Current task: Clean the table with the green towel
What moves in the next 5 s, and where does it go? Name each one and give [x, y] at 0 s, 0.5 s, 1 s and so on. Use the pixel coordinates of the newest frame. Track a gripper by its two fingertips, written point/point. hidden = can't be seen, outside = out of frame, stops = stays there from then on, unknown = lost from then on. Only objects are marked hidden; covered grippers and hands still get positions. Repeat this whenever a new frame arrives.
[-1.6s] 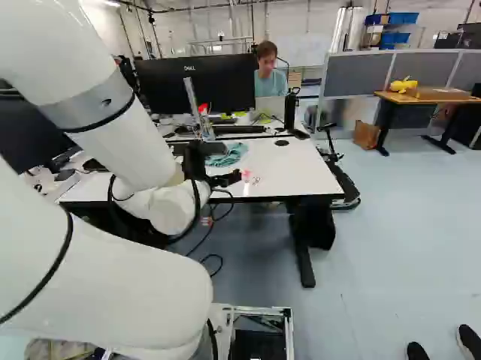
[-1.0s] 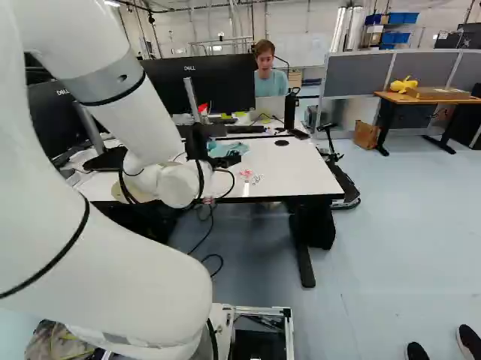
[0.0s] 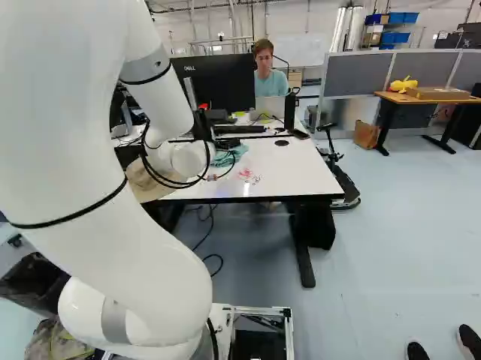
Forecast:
robot's right gripper: [208, 142]/[237, 141] [209, 138]/[237, 136] [210, 134]/[236, 132] [211, 136]/[236, 134] [211, 143]/[237, 142] [213, 148]/[238, 147] [215, 153]/[239, 152] [216, 152]/[240, 151] [223, 152]/[233, 152] [227, 150]/[229, 150] [226, 143]/[228, 143]

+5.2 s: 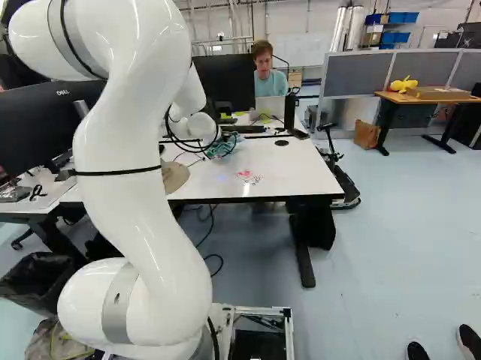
green towel: [223, 146] [227, 147] [230, 149] [234, 152] [239, 156] [242, 161] [246, 166] [249, 172] [250, 175] [249, 177] [249, 179]
robot's right gripper: [226, 141]/[228, 141] [226, 139]/[229, 139] [232, 142]/[235, 142] [237, 146]/[239, 146] [241, 151]/[243, 151] [247, 156]/[249, 156] [252, 159]/[255, 160] [252, 165]/[255, 165] [253, 172]/[255, 172] [252, 176]/[255, 176] [251, 179]/[254, 180]

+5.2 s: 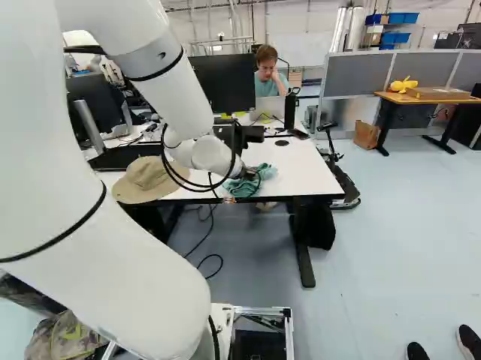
green towel: [249, 180] [255, 176] [261, 172] [260, 166] [254, 164] [247, 167] [245, 173] [243, 178] [245, 182] [254, 179] [259, 173]
robot's right gripper: [252, 180]/[255, 181] [259, 177]/[262, 178] [266, 171]/[268, 171] [264, 165]/[267, 165] [256, 163]/[259, 163] [247, 166]/[250, 166] [241, 172]/[243, 172] [241, 178]/[243, 178] [250, 182]/[252, 183] [260, 179]/[263, 180] [265, 173]/[267, 173]

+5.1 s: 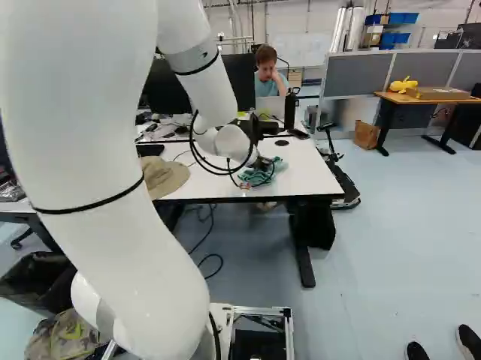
green towel: [261, 172] [259, 166] [255, 161] [245, 162] [236, 165] [232, 171] [236, 175] [244, 175] [246, 172] [247, 169] [235, 164]
robot's right gripper: [265, 171]/[267, 171] [264, 165]/[266, 165] [256, 161]/[259, 161] [247, 161]/[250, 161] [238, 165]/[241, 165] [235, 170]/[238, 171] [239, 175]/[242, 176] [251, 173]/[253, 174] [257, 169]/[260, 169] [250, 165]/[252, 166] [239, 160]/[241, 160]

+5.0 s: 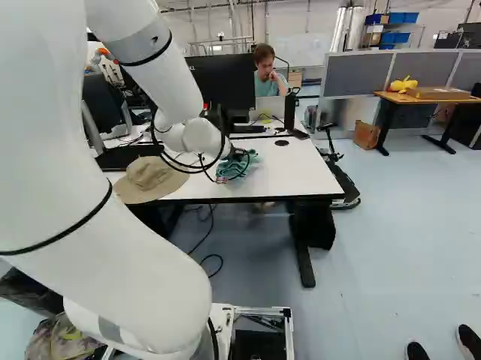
green towel: [236, 164] [226, 164] [223, 164] [224, 167] [225, 169] [226, 167] [227, 163] [234, 155] [242, 150] [246, 152] [247, 156]
robot's right gripper: [240, 160]/[242, 160] [228, 160]/[231, 160] [225, 160]/[227, 160] [226, 162]/[229, 162] [228, 164]/[230, 164] [228, 164]/[230, 164] [230, 158]/[232, 158] [237, 150]/[239, 150] [245, 145]/[247, 146] [248, 147]/[250, 148] [249, 154]/[251, 155]

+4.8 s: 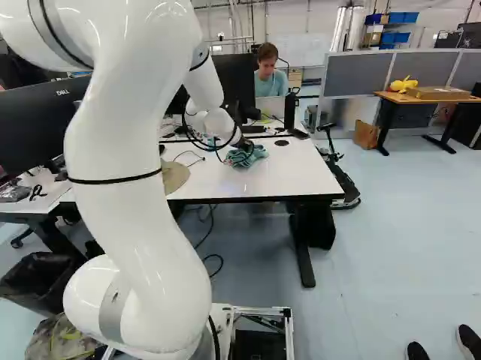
green towel: [247, 156] [247, 157] [247, 157] [241, 158] [232, 161] [226, 166] [231, 169] [241, 167] [251, 165] [248, 161] [244, 157]
robot's right gripper: [249, 151]/[251, 152] [249, 156]/[251, 157] [248, 159]/[250, 159] [243, 159]/[245, 160] [234, 163]/[236, 163] [228, 168]/[231, 168] [235, 171]/[237, 172] [246, 170]/[248, 171] [255, 166]/[257, 167] [255, 161]/[257, 161] [246, 158]/[248, 159]

